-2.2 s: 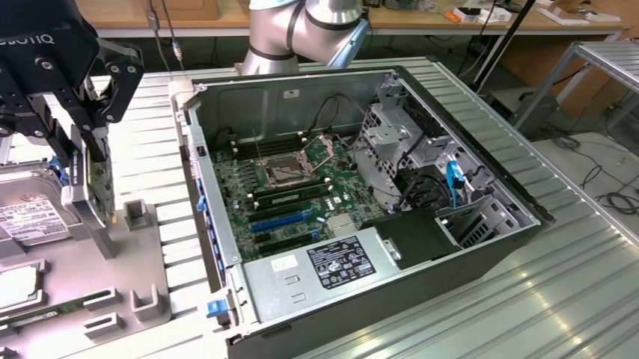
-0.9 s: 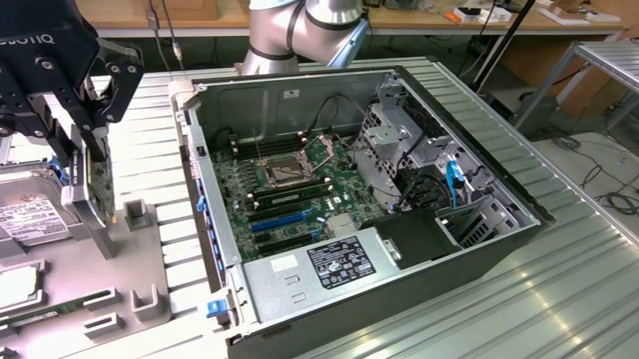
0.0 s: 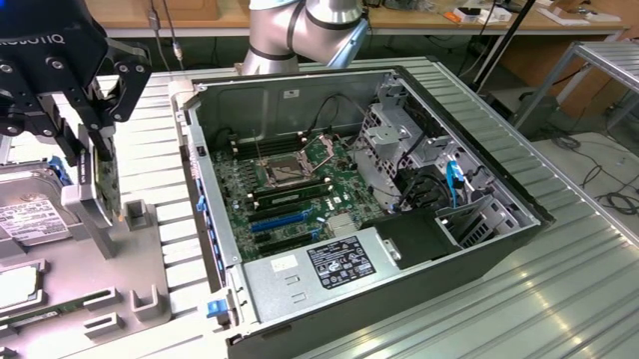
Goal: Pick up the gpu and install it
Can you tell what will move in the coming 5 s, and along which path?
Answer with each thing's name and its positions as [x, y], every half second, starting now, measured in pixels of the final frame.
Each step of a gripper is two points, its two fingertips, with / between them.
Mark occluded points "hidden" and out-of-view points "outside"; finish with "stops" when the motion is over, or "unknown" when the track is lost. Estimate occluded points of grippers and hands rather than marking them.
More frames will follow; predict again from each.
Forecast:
graphics card: [94, 165] [101, 164] [107, 163] [114, 162] [121, 161] [129, 160] [137, 158] [144, 157] [151, 156] [157, 155] [164, 154]
gripper: [103, 153]/[81, 157] [106, 153]/[84, 156] [116, 151]/[94, 155] [123, 150]/[101, 154] [130, 149]/[109, 153] [138, 148]/[117, 151] [146, 147]/[125, 150] [152, 146]/[132, 149] [159, 145]/[139, 148] [166, 144]/[147, 147] [173, 143]/[153, 146]

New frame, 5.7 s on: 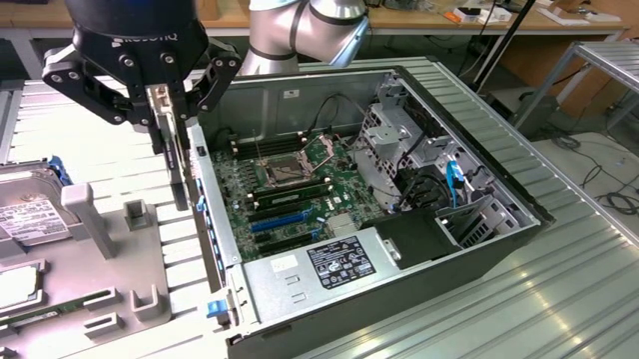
graphics card: [174, 153] [181, 152] [188, 150] [195, 149] [202, 148] [208, 148] [213, 147] [219, 146] [225, 145] [231, 144] [237, 143]
gripper: [183, 142]/[164, 145] [188, 141]/[169, 144] [196, 140]/[178, 143] [203, 139]/[185, 142] [209, 138]/[191, 141] [214, 137]/[197, 140] [221, 136]/[203, 139] [226, 136]/[208, 139] [231, 135]/[214, 138] [237, 134]/[221, 137] [243, 133]/[227, 136]

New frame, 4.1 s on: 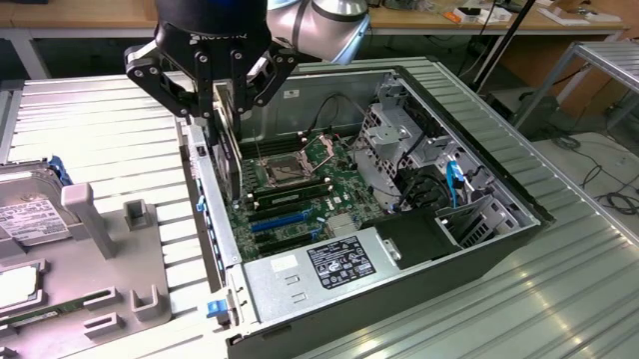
graphics card: [227, 145] [232, 144] [238, 143] [243, 143] [248, 142] [252, 141] [256, 140] [261, 140] [265, 139] [269, 139] [273, 138]
gripper: [233, 135]/[215, 138] [238, 134]/[222, 137] [244, 133]/[228, 136] [249, 132]/[232, 135] [253, 132]/[236, 135] [258, 131]/[242, 134] [262, 130]/[246, 133] [267, 130]/[251, 132] [271, 129]/[255, 132] [274, 129]/[259, 131] [279, 128]/[264, 131]

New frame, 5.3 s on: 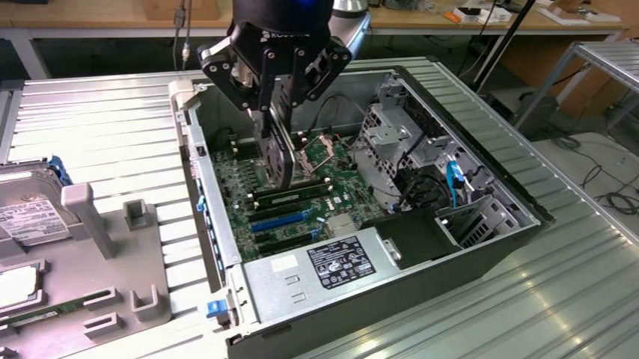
graphics card: [276, 138] [279, 137] [284, 136] [290, 136] [294, 135] [299, 134] [304, 133] [307, 132] [311, 132] [314, 131] [318, 131]
gripper: [281, 128]/[266, 130] [284, 127]/[269, 130] [290, 127]/[275, 129] [294, 126]/[279, 129] [300, 125]/[286, 128] [304, 125]/[290, 127] [309, 124]/[295, 126] [314, 123]/[299, 126] [318, 123]/[304, 125] [321, 122]/[307, 125] [324, 122]/[310, 124]

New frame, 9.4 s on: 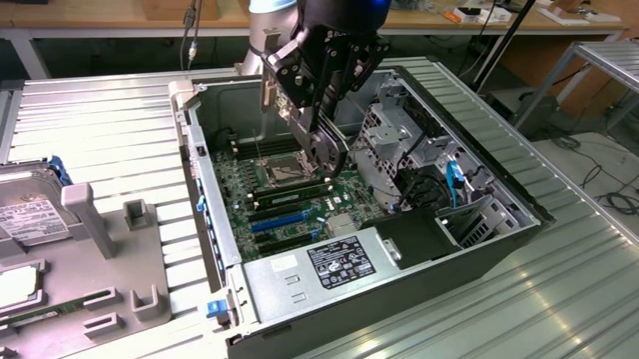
graphics card: [310, 127] [309, 126] [307, 125] [306, 125] [306, 124] [305, 124] [303, 123] [301, 122] [299, 121] [296, 121] [293, 121]

